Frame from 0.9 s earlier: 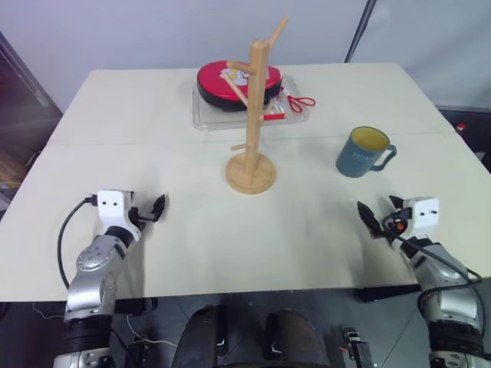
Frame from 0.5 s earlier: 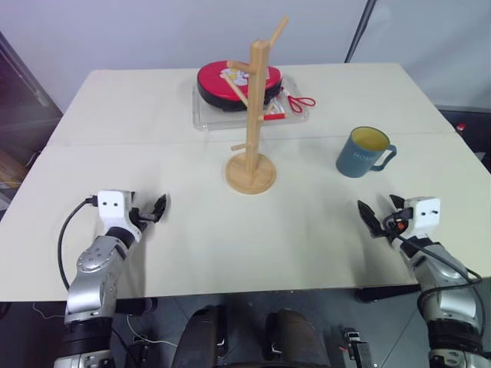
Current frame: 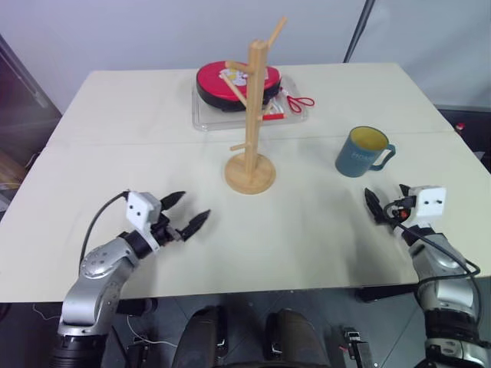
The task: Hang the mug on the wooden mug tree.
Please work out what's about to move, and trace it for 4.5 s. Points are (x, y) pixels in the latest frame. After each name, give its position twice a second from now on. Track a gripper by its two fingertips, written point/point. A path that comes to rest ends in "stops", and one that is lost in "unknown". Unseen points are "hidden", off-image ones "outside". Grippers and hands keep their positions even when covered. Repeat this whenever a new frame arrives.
blue mug with yellow interior: (364, 152) (364, 152) (364, 152) (358, 151) (328, 147) (299, 143) (278, 139) (274, 142) (270, 145) (269, 146)
left gripper: (186, 192)/(210, 209) (235, 197)/(255, 229) (240, 193)/(260, 226) (238, 187)/(258, 220) (222, 177)/(244, 207) (207, 166)/(229, 194) (195, 160)/(219, 186) (183, 158)/(208, 178) (170, 155)/(197, 171) (156, 166)/(185, 176)
right gripper: (365, 188)/(400, 184) (377, 169)/(414, 169) (379, 165)/(410, 166) (370, 160)/(387, 159) (342, 143)/(354, 140) (314, 126)/(321, 122) (298, 116)/(303, 111) (310, 131)/(319, 123) (322, 146)/(336, 135) (329, 169)/(346, 159)

